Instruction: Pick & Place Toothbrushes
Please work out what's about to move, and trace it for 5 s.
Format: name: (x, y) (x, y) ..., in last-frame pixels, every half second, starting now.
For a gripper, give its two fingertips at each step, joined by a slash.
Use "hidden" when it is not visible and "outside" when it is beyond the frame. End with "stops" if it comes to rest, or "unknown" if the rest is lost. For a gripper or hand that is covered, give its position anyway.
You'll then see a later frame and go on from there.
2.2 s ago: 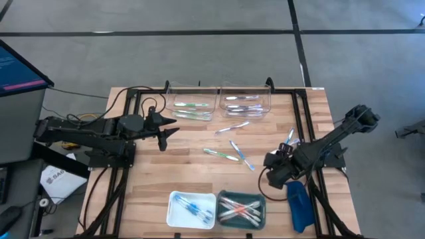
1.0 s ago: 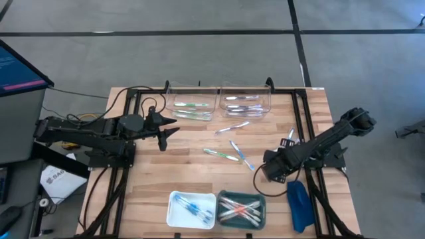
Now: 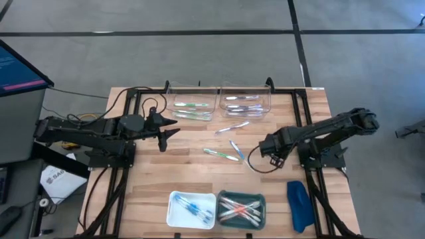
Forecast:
purple toothbrush: hidden (286, 146) (286, 146) (284, 150) (280, 151) (267, 138) (254, 125) (244, 100) (244, 106) (248, 107) hidden
robot's right gripper: (281, 152)/(283, 147) (278, 152)/(280, 147) (276, 153)/(279, 148) (276, 154)/(278, 150) (272, 153)/(273, 152) (268, 150)/(268, 150) (246, 123)/(246, 123) (236, 91)/(237, 91) (241, 104)/(241, 103) (247, 111)/(247, 109) (236, 101)/(237, 96)

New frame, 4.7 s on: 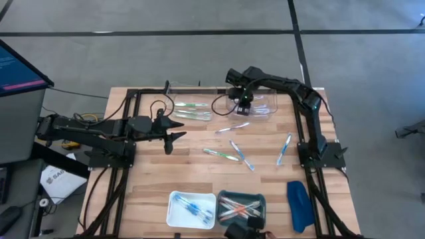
robot's right gripper: (244, 109)/(245, 106) (227, 96)/(228, 90) (216, 132)/(216, 124) (215, 172)/(213, 163) (213, 193)/(211, 183) (222, 175)/(224, 165) (246, 148)/(253, 142) (263, 149)/(270, 146) (255, 152)/(260, 150) (271, 153)/(278, 155) (280, 153)/(285, 154)

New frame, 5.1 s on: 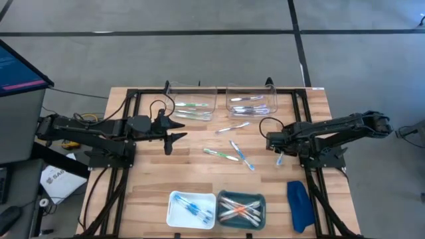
blue toothbrush: (284, 149) (284, 149) (283, 148) (277, 145) (270, 142) (263, 142) (237, 151) (215, 174) (195, 206) (188, 212) (186, 213)
robot's left gripper: (185, 126)/(187, 133) (185, 126)/(187, 133) (185, 126)/(187, 133) (185, 126)/(187, 133) (184, 127)/(186, 135) (181, 127)/(183, 135) (176, 126)/(178, 134) (175, 126)/(176, 133) (170, 124)/(172, 132) stops
robot's right gripper: (280, 153)/(286, 154) (281, 153)/(287, 154) (281, 153)/(285, 154) (281, 153)/(282, 153) (274, 146)/(274, 146) (265, 146)/(265, 146) (244, 155)/(244, 155) (216, 176)/(216, 176) (202, 208)/(202, 208) (198, 208)/(198, 208) (195, 207)/(195, 207)

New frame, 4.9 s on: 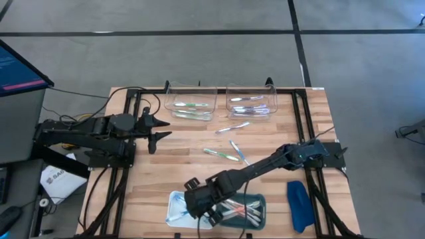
robot's right gripper: (196, 207)/(196, 207) (200, 206)/(200, 206) (199, 207)/(199, 206) (196, 209)/(192, 200) (189, 205)/(187, 193) (192, 201)/(190, 188) (220, 177)/(221, 165) (221, 177)/(221, 165) (216, 166)/(222, 156) (215, 157)/(221, 147) (235, 160)/(242, 151)

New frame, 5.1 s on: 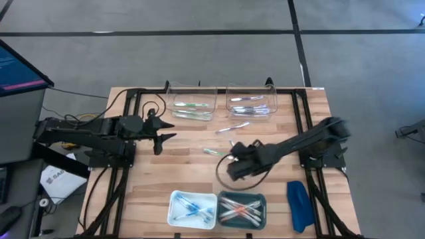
robot's left gripper: (175, 126)/(176, 134) (175, 126)/(177, 133) (175, 126)/(177, 133) (175, 126)/(177, 133) (176, 126)/(177, 133) (179, 127)/(181, 134) (199, 133)/(199, 134) (206, 139)/(206, 139) (206, 146)/(206, 146) (204, 157)/(204, 157) (205, 163)/(205, 163)
robot's right gripper: (235, 161)/(243, 153) (225, 170)/(230, 161) (229, 177)/(229, 177) (235, 170)/(235, 170) (240, 167)/(240, 167) (238, 168)/(238, 168) (237, 165)/(237, 165) (237, 164)/(237, 164) (238, 164)/(238, 164) (238, 161)/(238, 161) (233, 155)/(233, 155)

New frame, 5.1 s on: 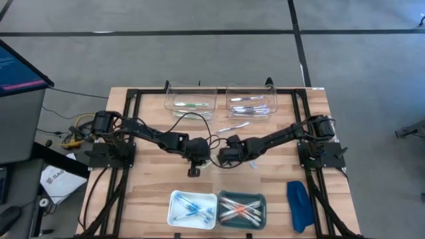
green toothbrush: (217, 159) (216, 159) (214, 159) (214, 159) (214, 160) (214, 161) (214, 162) (212, 162) (211, 163) stops
robot's left gripper: (205, 163)/(205, 163) (204, 166)/(204, 166) (206, 170)/(206, 170) (205, 156)/(205, 156) (203, 165)/(203, 165) (203, 174)/(203, 174) (202, 165)/(202, 165) (183, 157)/(183, 157) stops
robot's right gripper: (231, 154)/(231, 154) (230, 154)/(230, 154) (226, 156)/(226, 156) (224, 155)/(224, 155) (225, 152)/(225, 152) (225, 153)/(225, 153) (222, 155)/(222, 155) (214, 151)/(214, 151) (220, 147)/(220, 147) (201, 152)/(201, 152) (197, 156)/(197, 156)

